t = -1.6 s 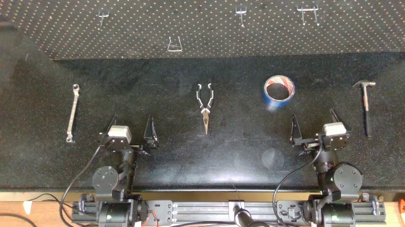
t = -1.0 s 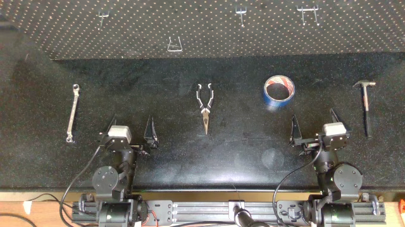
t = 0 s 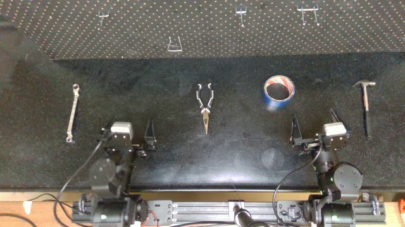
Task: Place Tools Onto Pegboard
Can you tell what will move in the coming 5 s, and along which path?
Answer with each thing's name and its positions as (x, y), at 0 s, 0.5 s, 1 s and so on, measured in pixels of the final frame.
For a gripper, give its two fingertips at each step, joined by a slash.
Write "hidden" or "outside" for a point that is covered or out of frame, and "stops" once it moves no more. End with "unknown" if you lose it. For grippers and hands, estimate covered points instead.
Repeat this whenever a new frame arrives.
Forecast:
silver ring wrench: (73, 113) (73, 113) (73, 113) (73, 113) (73, 113) (64, 105) (63, 89) (99, 61) (102, 60) (107, 58) (114, 35)
robot's left gripper: (118, 117)/(151, 119) (52, 128)/(89, 122) (54, 131)/(85, 128) (62, 126)/(90, 125) (60, 127)/(88, 127) (74, 126)/(74, 126) (54, 98)/(55, 98) (104, 78)/(105, 78) (110, 79)/(110, 79) (112, 77)/(113, 77) (96, 79)/(128, 75)

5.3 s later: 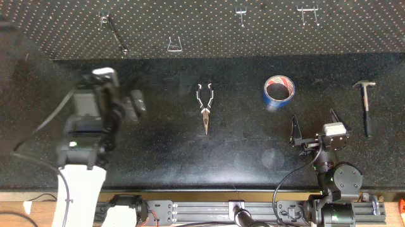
robot's left gripper: (102, 98)/(136, 92) (193, 97)/(223, 91) (191, 92)/(219, 88) (192, 94)/(220, 92) (193, 95)/(221, 93) (190, 96)/(218, 93) (191, 97)/(218, 93) (196, 96)/(213, 93) stops

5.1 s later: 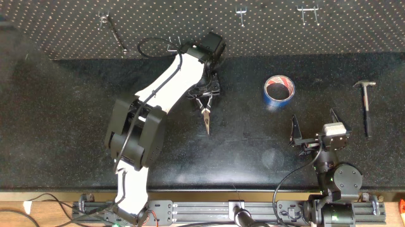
black and white needle-nose pliers: (204, 107) (202, 98) (166, 54) (172, 33) (169, 36) (171, 40) (172, 43) stops
robot's left gripper: (197, 96)/(212, 94) (196, 85)/(212, 85) (155, 45)/(174, 44) (162, 20)/(180, 18) (157, 23)/(175, 21) (163, 35)/(180, 34) (158, 33)/(189, 31) (109, 104)/(140, 100) (118, 116)/(151, 115) stops
robot's right gripper: (294, 112)/(329, 108) (294, 112)/(329, 108) (294, 112)/(329, 108) (294, 112)/(329, 108) (294, 112)/(329, 108) (294, 112)/(329, 108) (294, 112)/(329, 108) (294, 112)/(329, 108) (294, 112)/(329, 108) (290, 107)/(317, 109) (251, 81)/(277, 80)

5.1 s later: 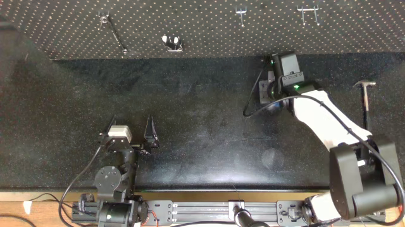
blue tape roll: (278, 91) (260, 42) (247, 23) (242, 23) stops
black-handled claw hammer: (366, 107) (366, 107) (366, 107) (366, 107) (366, 107) (366, 107) (362, 106) (343, 83) (314, 44) (306, 27) (306, 27)
robot's right gripper: (261, 85)/(268, 85) (243, 41)/(244, 40) (230, 23)/(231, 23) (224, 21)/(236, 17) (228, 54)/(256, 42) (356, 115)/(389, 129) (360, 119)/(362, 119) (350, 74)/(351, 74) (304, 54)/(306, 54) (283, 89)/(313, 89) (292, 109)/(325, 106)

